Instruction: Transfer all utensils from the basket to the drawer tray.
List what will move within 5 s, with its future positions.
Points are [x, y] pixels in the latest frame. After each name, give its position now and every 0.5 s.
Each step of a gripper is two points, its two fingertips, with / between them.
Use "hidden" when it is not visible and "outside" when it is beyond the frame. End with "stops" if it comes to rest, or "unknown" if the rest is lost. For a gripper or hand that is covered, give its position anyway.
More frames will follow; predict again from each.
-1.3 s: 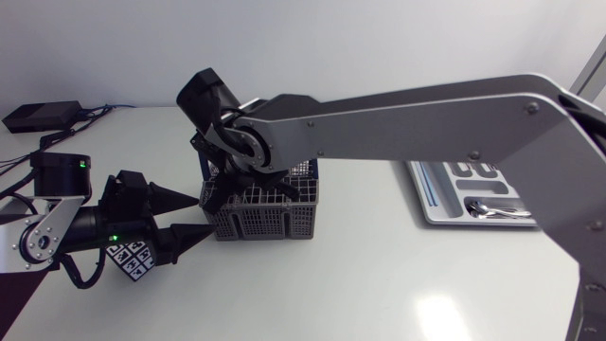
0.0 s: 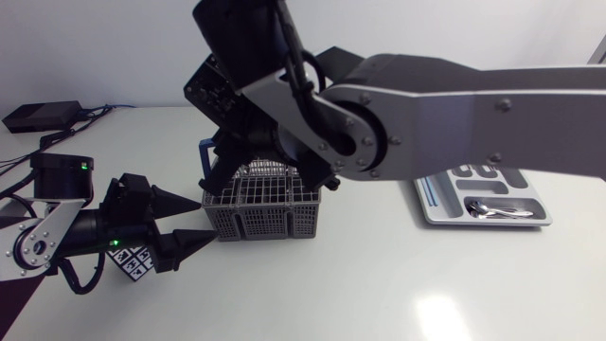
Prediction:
light green plastic spoon: hidden [334, 198] [409, 206] [482, 208] [514, 203] [501, 205] [492, 207] stops
robot's left gripper: [198, 209]/[217, 239] [195, 212]/[214, 244] [192, 212]/[212, 244] [195, 212]/[215, 247] [196, 213]/[217, 248] [197, 214]/[219, 250] [193, 210]/[216, 247] [179, 206]/[205, 236] [162, 201]/[192, 223] [139, 200]/[174, 218] [112, 200]/[154, 215]
robot's right gripper: [223, 128]/[223, 128] [280, 152]/[280, 151] [400, 179]/[400, 178] [479, 195]/[479, 194] [497, 187]/[496, 187] [487, 193]/[485, 184] [465, 168]/[468, 130] [412, 150]/[438, 111] [377, 168]/[415, 139] [414, 175]/[463, 149] [465, 171]/[528, 152]

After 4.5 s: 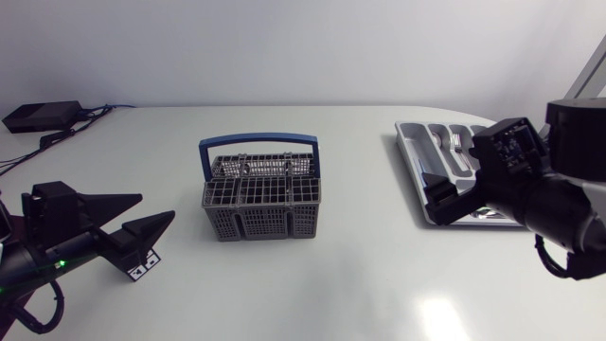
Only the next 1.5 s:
robot's left gripper: [139, 200]/[174, 218] [112, 200]/[154, 215] [91, 209]/[140, 218] [70, 212]/[124, 214]
robot's right gripper: [414, 175]/[463, 149] [465, 171]/[528, 152] [476, 190]/[538, 180] [472, 206]/[528, 203]

